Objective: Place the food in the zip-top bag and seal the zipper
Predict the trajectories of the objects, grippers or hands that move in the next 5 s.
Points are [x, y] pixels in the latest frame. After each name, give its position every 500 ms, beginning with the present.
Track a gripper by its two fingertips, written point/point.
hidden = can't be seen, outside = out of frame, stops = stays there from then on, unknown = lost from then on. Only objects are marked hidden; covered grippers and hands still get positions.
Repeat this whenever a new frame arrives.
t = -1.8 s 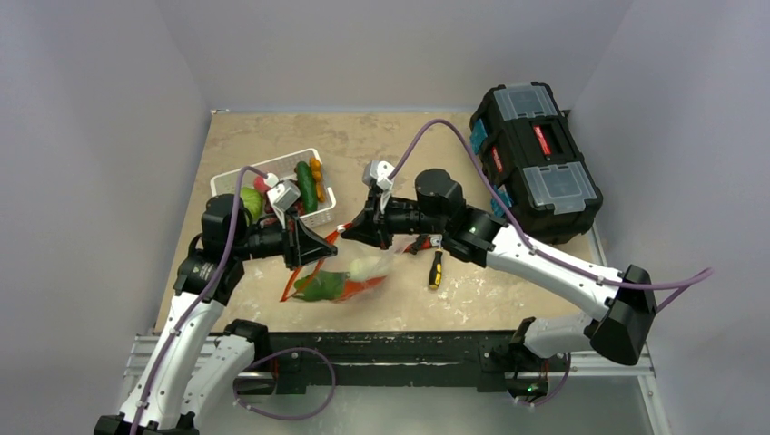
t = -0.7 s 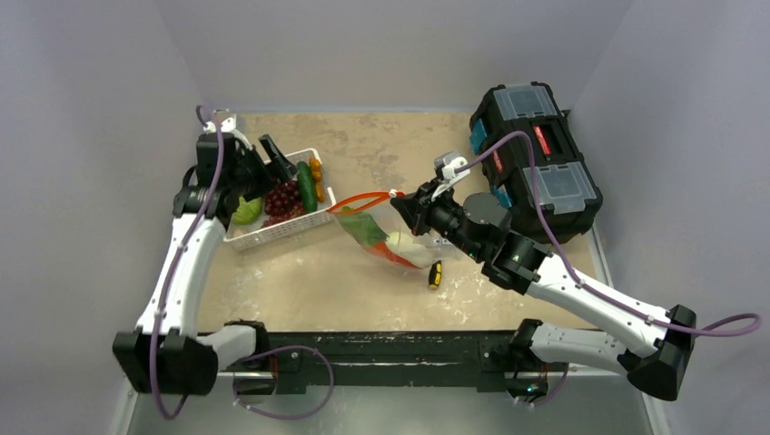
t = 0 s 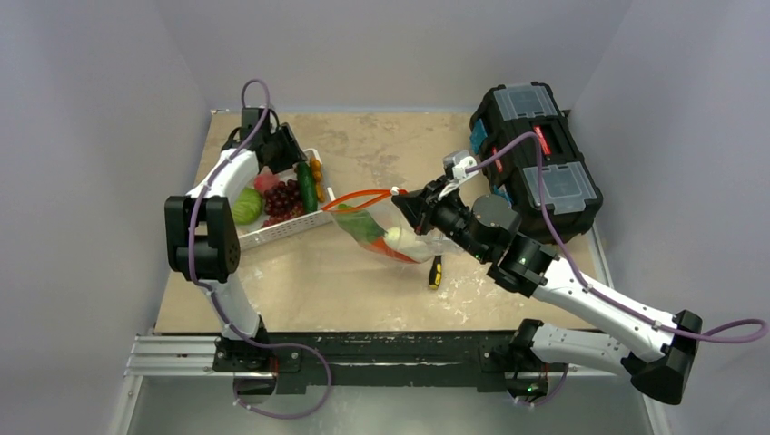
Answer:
clear zip-top bag with orange zipper: [383, 227] [378, 229] [376, 232] [373, 235] [367, 237] [358, 236] [361, 232] [364, 229] [366, 229] [367, 232] [368, 236]
green cucumber: [307, 186] [307, 187] [301, 185] [297, 190] [310, 183] [323, 206] [332, 213] [340, 222] [343, 234] [350, 245] [367, 253]
white radish with green leaves: [387, 234] [381, 240] [378, 244] [373, 246] [367, 248] [359, 248] [361, 245] [366, 243] [373, 242] [375, 245] [377, 248]
orange carrot: [386, 249] [380, 255] [379, 259] [374, 262] [368, 262] [360, 262] [360, 260] [365, 258] [375, 258] [381, 259] [385, 261]
robot's left gripper: [292, 165]/[305, 158] [299, 172]/[306, 168] [287, 155]/[293, 152] [273, 164]/[279, 165] [284, 159]/[286, 159] [297, 183]/[299, 184] [309, 189]/[310, 191] [317, 197]/[318, 198] [323, 212]/[326, 214] [330, 230]/[339, 231] [336, 236]/[341, 237]
robot's right gripper: [393, 196]/[395, 195] [393, 196]/[394, 195] [388, 199]/[390, 198] [380, 203]/[381, 202] [375, 203]/[377, 202] [371, 199]/[372, 199] [360, 195]/[361, 194] [356, 189]/[356, 189] stops

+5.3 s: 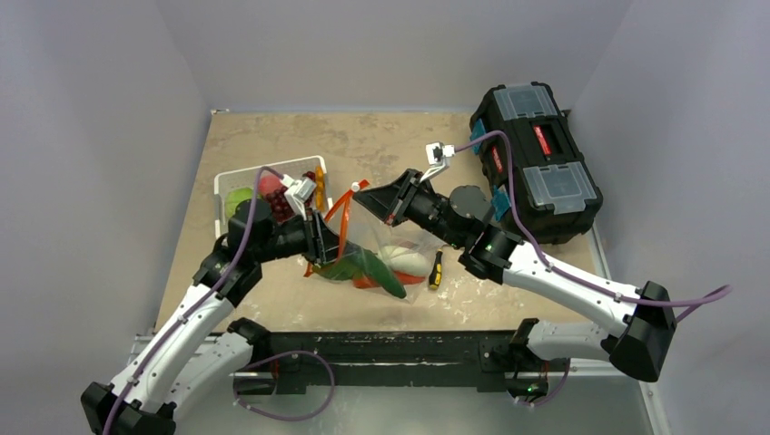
clear zip-top bag with orange zipper: [367, 246] [354, 244] [349, 245] [354, 258] [363, 255] [385, 237] [389, 234] [390, 235] [391, 235] [389, 239] [387, 242]
green cucumber: [378, 269] [353, 267] [345, 264] [357, 281] [365, 277] [392, 256] [393, 255] [393, 255] [398, 253] [394, 258] [391, 262]
white radish with green leaves: [380, 262] [360, 254] [356, 251] [362, 267] [369, 262] [393, 242] [396, 242] [396, 242] [399, 240] [397, 244] [395, 249]
orange carrot: [385, 279] [361, 276] hidden hidden hidden hidden hidden hidden hidden hidden hidden
robot's left gripper: [352, 245]/[357, 247] [326, 241]/[338, 256] [323, 241]/[338, 252] [305, 228]/[333, 243] [280, 232]/[315, 236] [261, 228]/[294, 216] [261, 195]/[290, 183] [284, 182]/[310, 176] [269, 199]/[300, 200] [270, 206]/[296, 208] [282, 205]/[284, 205]
robot's right gripper: [355, 193]/[356, 193] [360, 197]/[361, 197] [352, 213]/[353, 212] [347, 233]/[347, 232] [365, 223]/[366, 221] [400, 200]/[402, 199] [399, 201]/[401, 200] [400, 202]/[401, 201] [399, 202]/[401, 202] [396, 205]/[398, 204] [395, 207]/[396, 206]

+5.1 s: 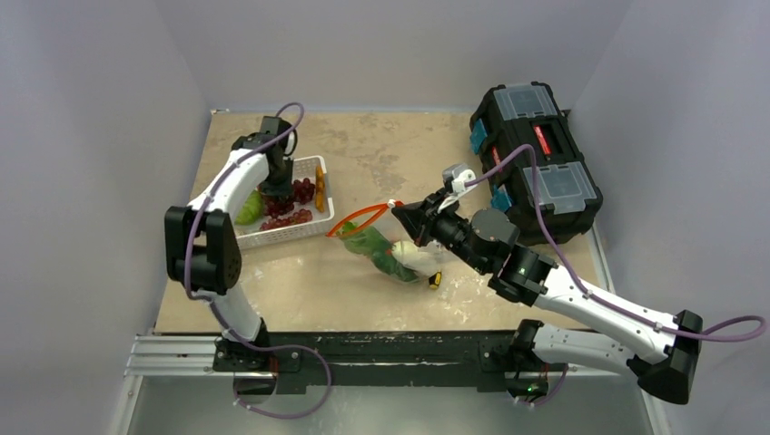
clear zip-top bag with orange zipper: [386, 243] [381, 243] [375, 244] [366, 249] [354, 256] [348, 256] [343, 248] [353, 240] [357, 237] [349, 234] [341, 232]
green cucumber: [390, 263] [384, 264] [377, 265] [368, 271] [359, 280] [351, 282] [352, 273] [370, 256] [376, 244] [368, 237] [360, 229]
dark purple grape bunch: [288, 197] [286, 188] [290, 200] [296, 223] [296, 231] [296, 223] [299, 227] [312, 237] [320, 240] stops
white radish with green leaves: [395, 250] [389, 250] [382, 250] [374, 256] [362, 264] [354, 266] [352, 258] [363, 242] hidden hidden hidden
robot's left gripper: [279, 200]/[281, 200] [272, 191]/[274, 191] [272, 194]/[274, 195] [278, 216]/[280, 218] [283, 217]/[285, 219] [279, 209]/[282, 210] [288, 222]/[290, 223] [310, 239]/[311, 241] [322, 241]/[323, 243] [318, 248]/[319, 250] [329, 233]/[330, 235]
robot's right gripper: [393, 208]/[394, 207] [387, 204]/[388, 203] [382, 208]/[384, 207] [369, 215]/[370, 213] [358, 228]/[359, 226] [344, 220]/[344, 219] [337, 208]/[338, 208] [333, 200]/[334, 200] [320, 208]/[320, 208] [312, 212]/[313, 211] [304, 219]/[304, 218]

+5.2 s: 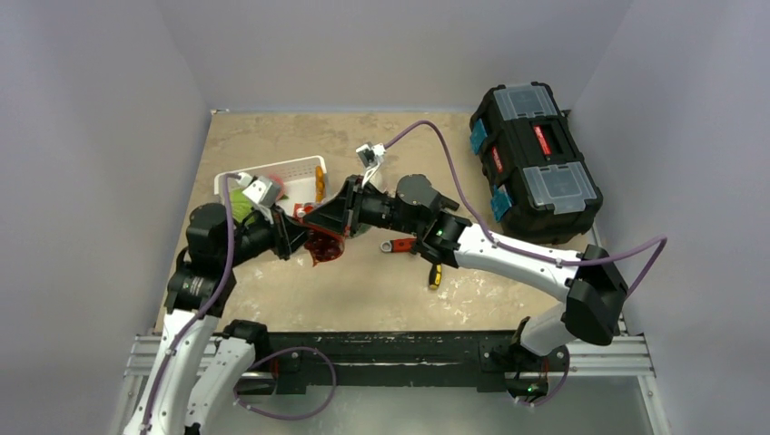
clear zip-top bag with orange zipper: [337, 231] [346, 264] [328, 235] [323, 257] [334, 255] [339, 254] [338, 253] [337, 253] [340, 257] [337, 271] [325, 301]
green cucumber: [356, 226] [370, 269] hidden [325, 276] [344, 276] [350, 277] [346, 278] [342, 279] [337, 279] hidden hidden
dark purple grape bunch: [324, 242] [328, 262] [308, 243] [313, 258] [324, 258] [329, 257] [329, 256] [329, 255] [326, 256] [319, 263] [313, 282]
white radish with green leaves: hidden [361, 261] hidden [339, 261] [351, 259] [355, 259] [352, 260] [350, 261] [348, 265] [347, 279] hidden
robot's left gripper: [316, 226]/[317, 227] [326, 244]/[327, 246] [308, 229]/[310, 230] [293, 229]/[313, 234] [258, 247]/[288, 243] [267, 284]/[276, 270] [282, 272]/[289, 253] [293, 259]/[293, 258] [293, 248]/[294, 247] stops
robot's right gripper: [303, 219]/[304, 219] [299, 228]/[300, 228] [297, 237]/[298, 237] [310, 236]/[311, 236] [322, 231]/[322, 231] [327, 225]/[327, 225] [328, 224]/[328, 224] [329, 226]/[330, 226] [342, 231]/[353, 223] [309, 217]/[333, 191] [287, 260]/[299, 243]

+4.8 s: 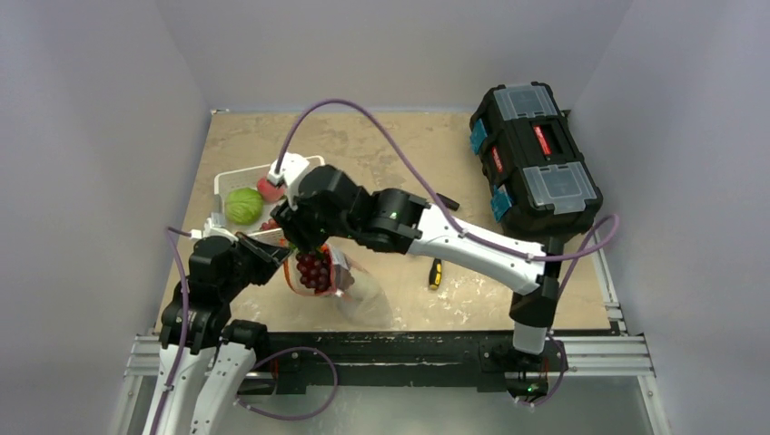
clear zip-top bag with orange zipper: [334, 280] [319, 292] [313, 269] [313, 267] [313, 266] [306, 264] [308, 263] [308, 253] [321, 250] stops
green cucumber: hidden hidden hidden hidden hidden hidden hidden [298, 266] [312, 268] stops
dark purple grape bunch: [314, 268] [312, 284] [309, 281] [309, 283] [309, 285] [307, 287] [313, 288] [332, 280] [356, 278] [360, 269] [363, 267]
white radish with green leaves: [347, 288] hidden [314, 248] [314, 248] [312, 248] [305, 250] [306, 251] [310, 257] [322, 254] stops
orange carrot: hidden hidden hidden hidden hidden [320, 236] [317, 239] [297, 249] [303, 243] stops
robot's left gripper: [290, 249]/[290, 249] [289, 244]/[290, 243] [298, 218]/[299, 217] [306, 217]/[306, 216] [299, 220]/[300, 219] [288, 225]/[288, 224] [285, 227]/[286, 226] [272, 233]/[273, 231] [259, 252]/[276, 231] [233, 231]/[269, 224] [220, 192]/[253, 174]
robot's right gripper: [286, 235]/[301, 217] [292, 263]/[305, 241] [309, 256]/[335, 227] [313, 239]/[339, 226] [306, 279]/[336, 253] [296, 351]/[320, 314] [303, 323]/[307, 318] [340, 261]/[342, 260] [348, 237]/[350, 236] [355, 232]/[357, 231] [364, 232]/[366, 231]

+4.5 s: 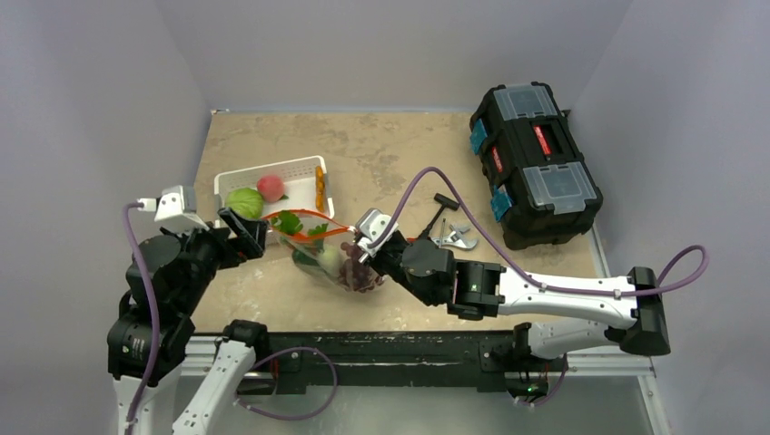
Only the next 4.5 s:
dark purple grape bunch: [360, 268] [364, 267] [375, 267] stops
light red grape bunch: [285, 221] [285, 221] [285, 221] [285, 222] [284, 224] [279, 224] [272, 213] [269, 205] [283, 198] [297, 198]
robot's left gripper: [229, 227]/[266, 220] [221, 191]/[252, 173] [246, 211]/[269, 199] [260, 229]/[278, 215] [260, 240]/[276, 224] [263, 230]/[266, 228] [253, 206]/[255, 205] [249, 193]/[252, 191] [245, 165]/[248, 164] [289, 182]/[292, 182]
robot's right gripper: [356, 232]/[358, 231] [365, 232]/[367, 230] [374, 230]/[375, 228] [374, 230]/[375, 229] stops

